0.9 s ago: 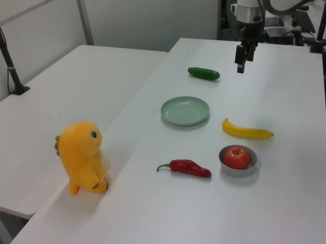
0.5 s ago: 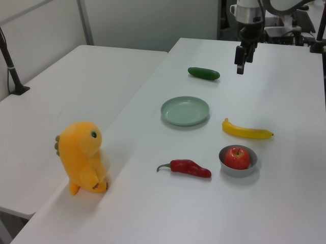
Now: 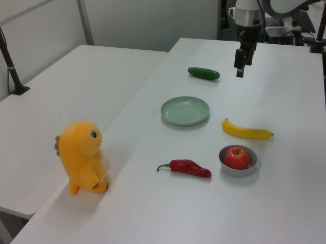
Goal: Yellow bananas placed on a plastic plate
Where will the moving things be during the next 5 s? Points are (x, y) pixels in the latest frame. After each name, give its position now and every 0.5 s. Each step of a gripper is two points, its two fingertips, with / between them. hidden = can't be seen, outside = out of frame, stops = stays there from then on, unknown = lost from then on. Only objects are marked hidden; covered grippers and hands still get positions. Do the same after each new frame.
yellow banana: (246, 132) (246, 132) (246, 132) (245, 133) (234, 123) (214, 105) (193, 107) (184, 110) (181, 110) stops
gripper: (248, 66)/(240, 77) (242, 91)/(234, 104) (243, 116)/(236, 130) (246, 131)/(241, 145) (237, 132)/(235, 136) (209, 106)/(205, 109) (191, 93)/(186, 95) (196, 87)/(179, 92) (202, 84)/(187, 92) (221, 82)/(213, 95) (233, 74)/(226, 86)

